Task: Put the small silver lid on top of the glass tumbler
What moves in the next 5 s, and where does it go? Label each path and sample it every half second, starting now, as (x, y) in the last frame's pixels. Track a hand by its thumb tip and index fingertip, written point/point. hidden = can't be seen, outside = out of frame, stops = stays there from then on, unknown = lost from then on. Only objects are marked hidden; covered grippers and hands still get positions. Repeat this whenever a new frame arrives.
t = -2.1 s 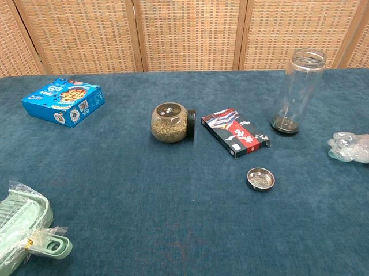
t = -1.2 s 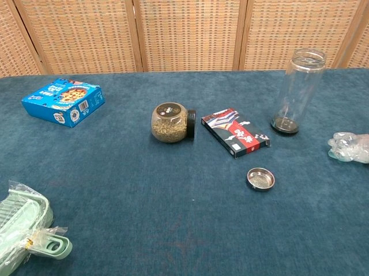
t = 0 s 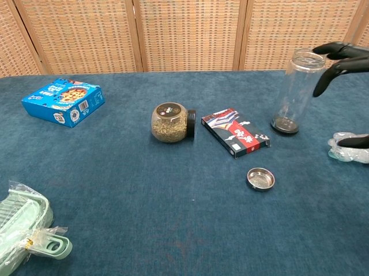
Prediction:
five-fingered robot hand: (338, 143)/(315, 95) (297, 163)/(281, 126) (279, 171)/(267, 142) (268, 173)/(260, 153) (261, 176)/(256, 161) (260, 178)/(256, 163) (258, 180)/(255, 167) (256, 180)/(255, 170) (258, 176)/(258, 170) (263, 176)/(264, 171) (266, 177)/(270, 173)

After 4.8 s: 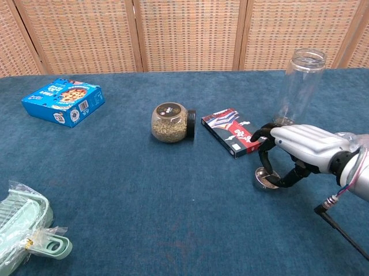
small silver strainer lid: (268, 178) (268, 178) (277, 159) (298, 125) (308, 80) (312, 43) (309, 37) (309, 42) (312, 48) (310, 58) (308, 60)
five-fingered robot hand: (266, 178)/(270, 173) (266, 177)/(270, 172) (276, 158)/(280, 153) (297, 121)/(302, 115) (307, 73)/(312, 67) (310, 35)/(315, 28) (307, 29)/(312, 23) (306, 35)/(311, 29) (310, 41)/(315, 36) (313, 48)/(316, 41) (320, 50)/(314, 34)

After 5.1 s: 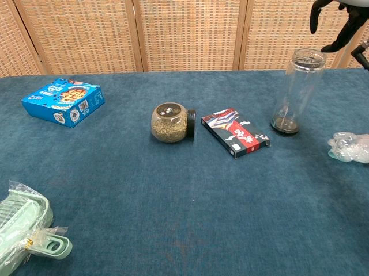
five-fingered robot hand: (322, 50)/(313, 33) (331, 31)/(315, 16) (352, 25)/(322, 35) (348, 30)/(318, 39) (344, 39)/(316, 48) (341, 45)/(314, 54) (338, 48)/(311, 57) (338, 50)/(313, 59) (336, 55)/(311, 61) (334, 58)/(310, 62) (334, 55)/(310, 61)

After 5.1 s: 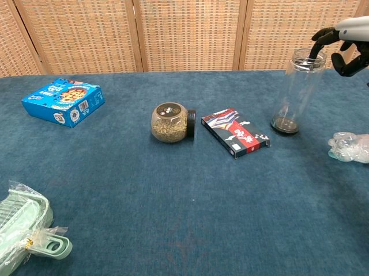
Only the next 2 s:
five-fingered robot hand: (334, 54)/(310, 61) (340, 49)/(314, 59) (336, 53)/(313, 62) (335, 54)/(311, 62) (335, 49)/(311, 56)

